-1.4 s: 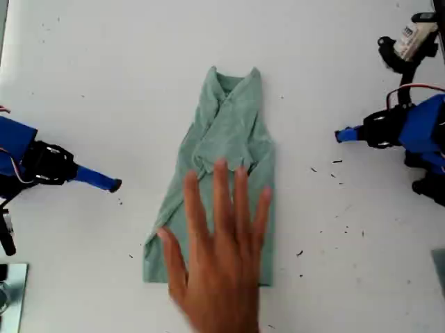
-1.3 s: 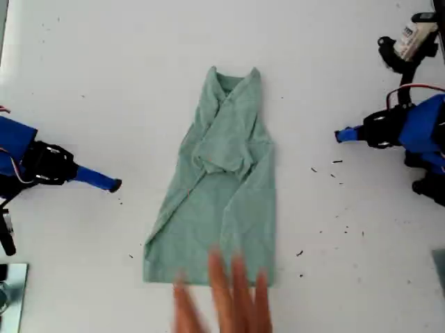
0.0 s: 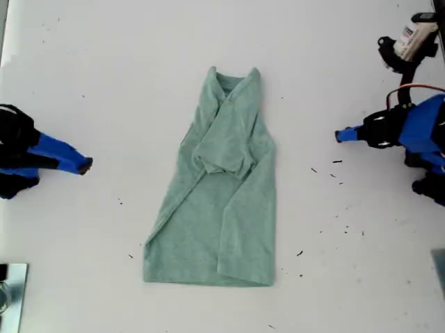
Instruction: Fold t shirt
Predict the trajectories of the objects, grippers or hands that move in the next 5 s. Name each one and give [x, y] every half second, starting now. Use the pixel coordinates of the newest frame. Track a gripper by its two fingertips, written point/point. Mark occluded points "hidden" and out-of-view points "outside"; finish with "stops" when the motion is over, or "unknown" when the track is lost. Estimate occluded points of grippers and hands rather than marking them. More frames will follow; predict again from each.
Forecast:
green t-shirt: [219, 193] [219, 193] [219, 193] [219, 193] [207, 194] [216, 187] [219, 181] stops
robot's left gripper: [95, 176]/[95, 176] [89, 239]/[89, 239] [100, 260]/[120, 263] [134, 251]/[151, 255] [137, 247]/[138, 247] [172, 224]/[172, 224] [219, 236]/[228, 241] [204, 257]/[208, 269] [149, 185]/[152, 186] [101, 175]/[101, 175] [143, 210]/[158, 214]
robot's right gripper: [348, 133]/[343, 134] [348, 133]/[343, 134] [348, 133]/[343, 134] [348, 133]/[343, 134] [348, 133]/[343, 134] [348, 133]/[343, 134] [348, 133]/[343, 134] [348, 133]/[343, 134] [345, 145]/[344, 145] [342, 151]/[341, 151] [300, 197]/[268, 204]

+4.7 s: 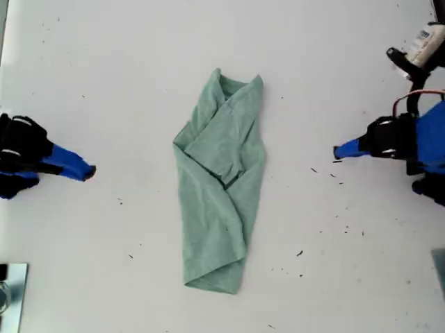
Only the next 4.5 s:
green t-shirt: [219, 180] [219, 180] [219, 180] [217, 183] [214, 189] [212, 193] [207, 142] [196, 117] [191, 114] [191, 114]
robot's left gripper: [95, 181]/[98, 180] [156, 217]/[172, 223] [182, 228]/[198, 236] [194, 241]/[195, 242] [210, 257]/[210, 257] [209, 257]/[210, 257] [214, 153]/[214, 153] [177, 84]/[196, 82] [109, 73]/[118, 65] [113, 135]/[115, 133]
robot's right gripper: [341, 154]/[338, 154] [283, 212]/[250, 221] [261, 240]/[232, 251] [249, 256]/[248, 256] [251, 257]/[250, 257] [253, 249]/[252, 250] [228, 130]/[227, 130] [252, 55]/[218, 56] [360, 55]/[341, 42] [347, 124]/[334, 121]

